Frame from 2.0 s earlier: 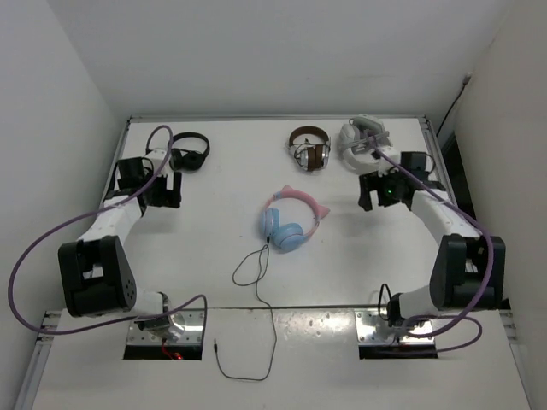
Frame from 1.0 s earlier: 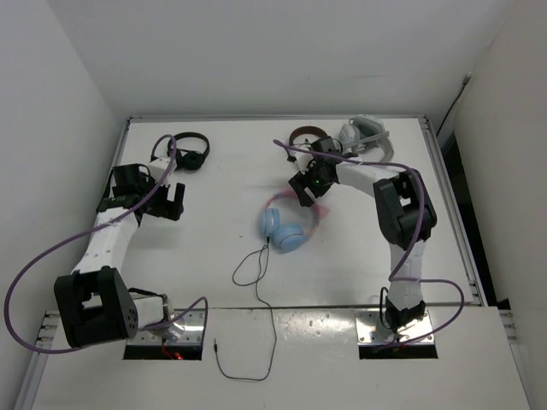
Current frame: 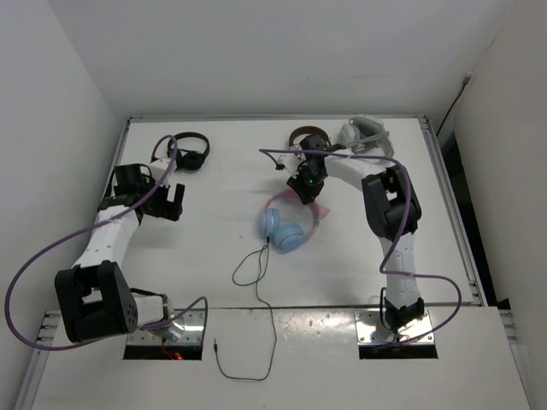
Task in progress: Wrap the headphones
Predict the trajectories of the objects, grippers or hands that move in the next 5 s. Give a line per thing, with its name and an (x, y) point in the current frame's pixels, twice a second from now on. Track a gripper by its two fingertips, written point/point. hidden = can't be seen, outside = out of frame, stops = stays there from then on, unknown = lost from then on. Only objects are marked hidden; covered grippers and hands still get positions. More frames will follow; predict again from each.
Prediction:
pink and blue cat-ear headphones with black cable: (291, 221) (295, 221) (303, 177) (322, 139) (325, 138) (330, 133) (329, 132) (333, 132) (331, 136) (299, 152) (283, 182)
robot's left gripper: (155, 202)/(181, 211) (154, 200)/(181, 209) (170, 189)/(195, 200) (215, 208)/(230, 224) (247, 226)/(258, 244) (254, 253)/(255, 273) (263, 270)/(261, 291) (265, 272)/(268, 289) (273, 276)/(273, 279) (295, 252)/(295, 252) (293, 165)/(293, 165)
robot's right gripper: (305, 204)/(308, 198) (309, 207)/(310, 205) (331, 163)/(333, 162) (352, 138)/(354, 138) (354, 144)/(356, 145) (362, 140)/(364, 141) (360, 144)/(362, 145) (363, 150)/(364, 151) (361, 155)/(363, 156) (332, 164)/(334, 165) (311, 184)/(313, 184)

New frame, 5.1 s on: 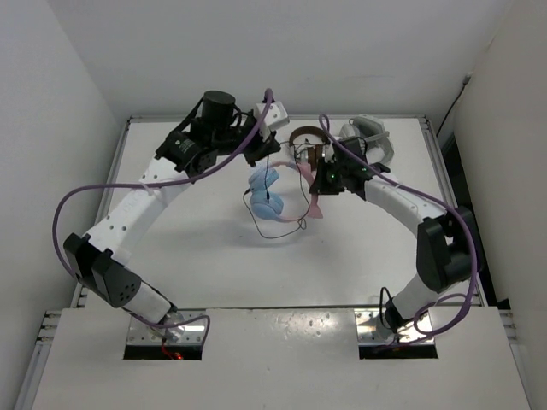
pink and blue cat-ear headphones with black cable: (281, 192) (279, 206) (276, 204) (281, 177) (295, 150) (307, 132) (320, 126) (333, 122) (344, 122) (342, 127) (324, 136)
robot's left gripper: (280, 148)/(280, 148) (242, 122)/(242, 122) (223, 131)/(223, 131) (215, 173)/(215, 173) (208, 182)/(208, 182) (207, 198)/(207, 198) (208, 206)/(208, 206) (213, 222)/(213, 222) (210, 230)/(210, 230) (214, 239)/(214, 239) (259, 229)/(259, 229)
robot's right gripper: (311, 190)/(313, 190) (309, 197)/(311, 197) (301, 201)/(303, 200) (308, 171)/(309, 171) (322, 153)/(324, 153) (331, 144)/(333, 145) (346, 142)/(347, 143) (363, 143)/(364, 145) (372, 144)/(373, 145) (376, 146)/(378, 147) (359, 148)/(361, 149)

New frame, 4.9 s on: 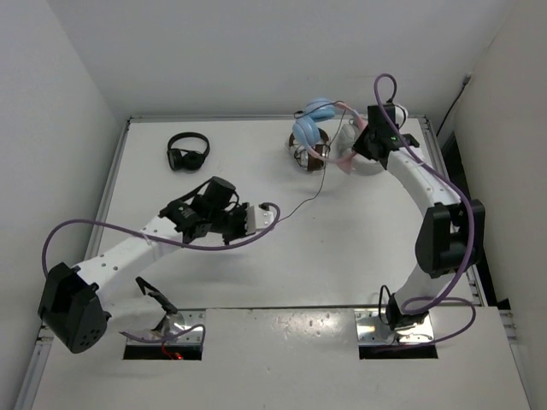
pink and blue cat-ear headphones with black cable: (325, 134) (316, 152) (306, 170) (311, 164) (313, 163) (308, 176) (301, 185) (286, 204) (280, 211) (285, 213) (290, 210)
robot's left gripper: (252, 233)/(252, 233) (286, 177)/(286, 177) (276, 148)/(276, 148) (270, 168)/(270, 168) (272, 178)/(272, 178) (268, 146)/(268, 146) (268, 133)/(268, 133) (257, 102)/(257, 102) (249, 111)/(249, 111) (254, 142)/(254, 142) (259, 172)/(259, 172)
robot's right gripper: (359, 147)/(361, 148) (352, 162)/(354, 163) (341, 175)/(343, 176) (347, 169)/(350, 169) (351, 169)/(353, 170) (345, 179)/(348, 179) (333, 184)/(335, 184) (320, 193)/(323, 192) (312, 200)/(314, 199) (317, 201)/(319, 200) (324, 200)/(326, 200)

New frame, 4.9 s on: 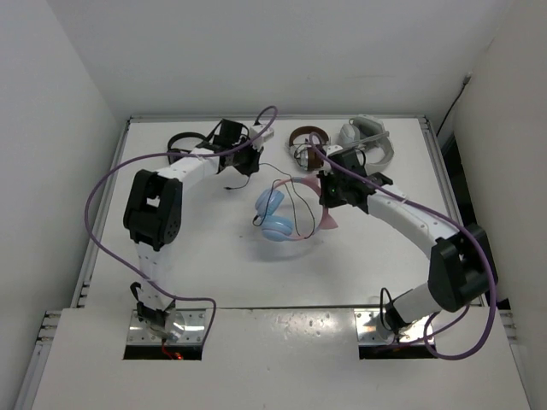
pink and blue cat-ear headphones with black cable: (290, 211) (296, 206) (295, 205) (296, 206) (297, 204) (296, 203) (296, 203) (302, 199) (306, 195) (311, 186) (308, 175)
robot's left gripper: (258, 169)/(258, 169) (257, 179)/(261, 181) (253, 184)/(263, 193) (237, 176)/(250, 188) (232, 189)/(243, 198) (240, 195)/(248, 203) (241, 196)/(248, 201) (248, 198)/(248, 198) (239, 213)/(239, 213) (232, 231)/(232, 231) (238, 231)/(238, 231)
robot's right gripper: (323, 200)/(325, 200) (329, 198)/(331, 198) (328, 197)/(331, 196) (329, 198)/(331, 198) (329, 198)/(332, 198) (330, 198)/(332, 198) (330, 198)/(332, 198) (333, 197)/(335, 197) (340, 194)/(343, 194) (348, 190)/(350, 190) (338, 185)/(340, 186)

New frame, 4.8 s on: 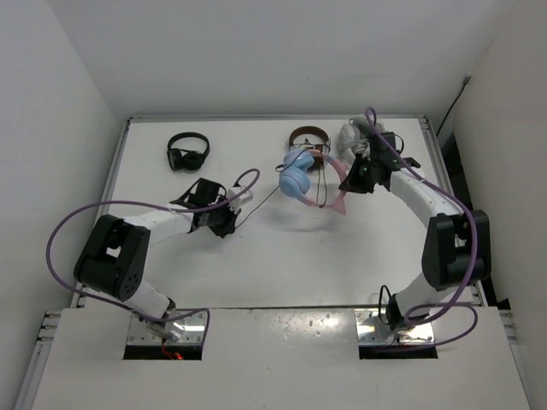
pink and blue cat-ear headphones with black cable: (309, 178) (304, 168) (298, 175) (300, 175) (303, 173) (298, 181) (284, 197) (275, 206) (268, 208) stops
robot's left gripper: (234, 231)/(234, 231) (258, 241)/(258, 241) (287, 227)/(287, 227) (287, 211)/(287, 211) (278, 215)/(278, 215) (291, 188)/(291, 188) (289, 187)/(289, 187) (274, 188)/(274, 188) (270, 192)/(270, 192) stops
robot's right gripper: (342, 188)/(344, 188) (335, 183)/(337, 184) (328, 184)/(330, 185) (331, 183)/(333, 184) (337, 182)/(339, 183) (330, 184)/(332, 185) (311, 195)/(313, 195) (307, 198)/(309, 198) (299, 203)/(301, 203) (289, 199)/(309, 200) (310, 167)/(336, 172)

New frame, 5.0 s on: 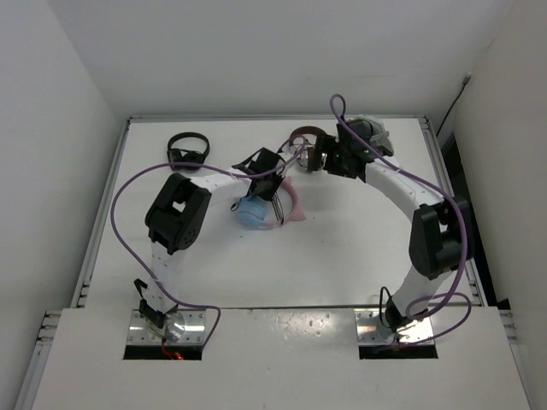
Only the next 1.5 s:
robot's left gripper: (269, 194)/(271, 195) (266, 189)/(275, 197) (256, 158)/(274, 171) (205, 168)/(233, 178)
robot's right gripper: (311, 166)/(337, 172) (315, 164)/(343, 170) (318, 165)/(346, 170) (350, 184)/(378, 183)

